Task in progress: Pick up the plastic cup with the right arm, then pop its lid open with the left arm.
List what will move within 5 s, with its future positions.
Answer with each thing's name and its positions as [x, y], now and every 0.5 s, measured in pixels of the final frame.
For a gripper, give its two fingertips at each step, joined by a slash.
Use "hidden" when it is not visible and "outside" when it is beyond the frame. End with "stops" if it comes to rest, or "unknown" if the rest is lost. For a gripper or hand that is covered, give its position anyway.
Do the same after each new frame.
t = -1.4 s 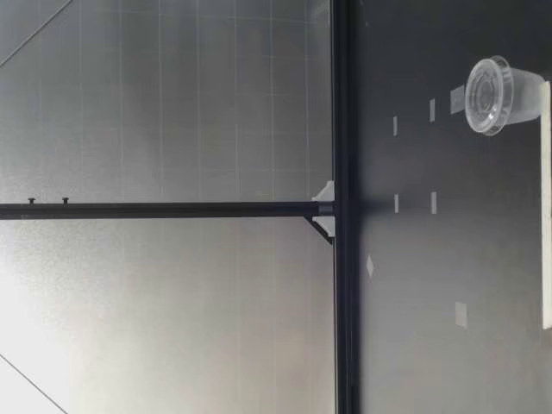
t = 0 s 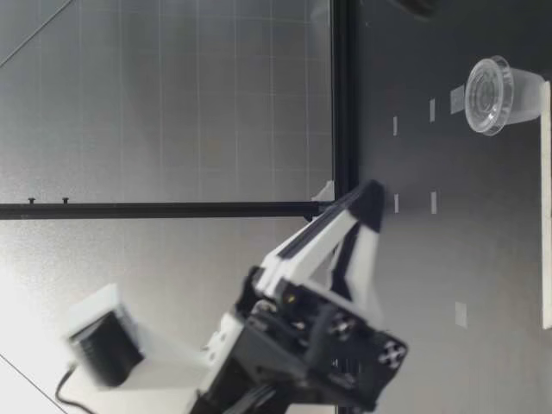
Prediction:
clear plastic cup: [510, 96] [510, 96] [510, 97] [507, 100] [504, 99] [502, 98] [507, 108] [497, 96] [304, 79] [232, 129] [216, 137]
clear plastic lid: [488, 96] [488, 96] [488, 97] [487, 100] [488, 102] [488, 103] [502, 124] [493, 111] [292, 85] [218, 135] [202, 142]
left gripper: [378, 184]/[370, 181] [411, 157]/[402, 155] [443, 131]/[435, 128] [468, 127]/[460, 123] [477, 126]/[469, 123] [486, 126]/[478, 123] [493, 128]/[486, 125] [431, 152]/[424, 150] [328, 207]/[352, 217] [104, 183]/[223, 176] [133, 191]/[249, 183]
right gripper: [432, 14]/[418, 16] [484, 45]/[458, 45] [537, 77]/[497, 75] [543, 92]/[504, 87] [546, 97]/[504, 90] [548, 102]/[504, 93] [549, 103]/[505, 94] [534, 86]/[498, 81] [349, 74]/[318, 78] [272, 133]/[243, 129] [254, 143]/[227, 137]

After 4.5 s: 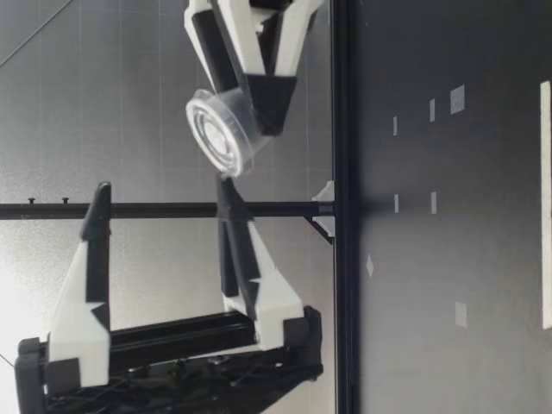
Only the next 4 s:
clear plastic cup: [232, 129] [216, 137] [240, 126] [263, 116] [213, 93] [208, 86] [219, 87] stops
clear plastic lid: [218, 135] [202, 142] [333, 231] [464, 320] [462, 361] [462, 377] stops
left gripper: [104, 183]/[223, 176] [133, 191]/[249, 183] [195, 187]/[273, 185] [258, 184]/[296, 186] [327, 191]/[320, 189] [365, 197]/[338, 193] [374, 199]/[345, 195] stops
right gripper: [272, 133]/[243, 129] [254, 143]/[227, 137] [278, 136]/[259, 137] [301, 129]/[292, 137] [241, 107]/[246, 123] [234, 100]/[242, 118] [246, 101]/[252, 119] stops

